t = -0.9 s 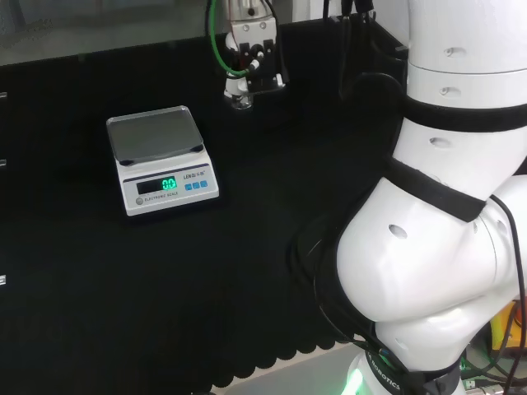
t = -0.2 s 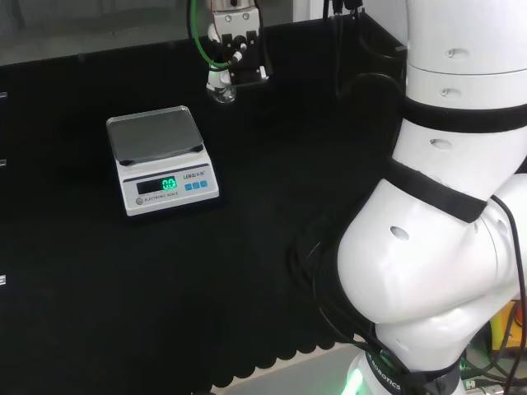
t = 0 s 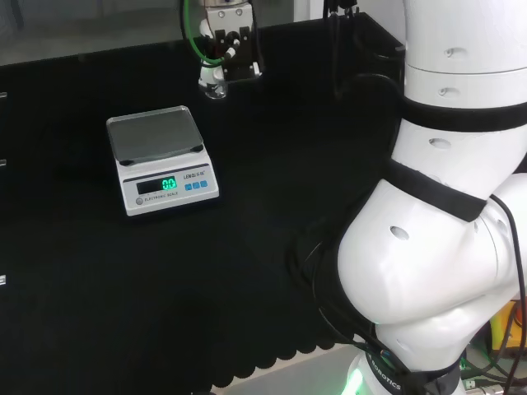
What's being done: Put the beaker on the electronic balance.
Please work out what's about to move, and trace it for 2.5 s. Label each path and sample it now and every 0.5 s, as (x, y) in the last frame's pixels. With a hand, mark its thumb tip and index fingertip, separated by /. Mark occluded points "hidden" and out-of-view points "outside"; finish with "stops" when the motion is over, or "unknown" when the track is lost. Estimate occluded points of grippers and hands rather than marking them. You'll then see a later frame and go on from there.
small glass beaker: (214, 80) (189, 80) (159, 99) (147, 118) (146, 124) (146, 124)
five-fingered robot hand: (205, 86)/(220, 72) (180, 86)/(194, 72) (153, 106)/(166, 91) (142, 125)/(154, 110) (140, 136)/(154, 118) (125, 123)/(156, 100)

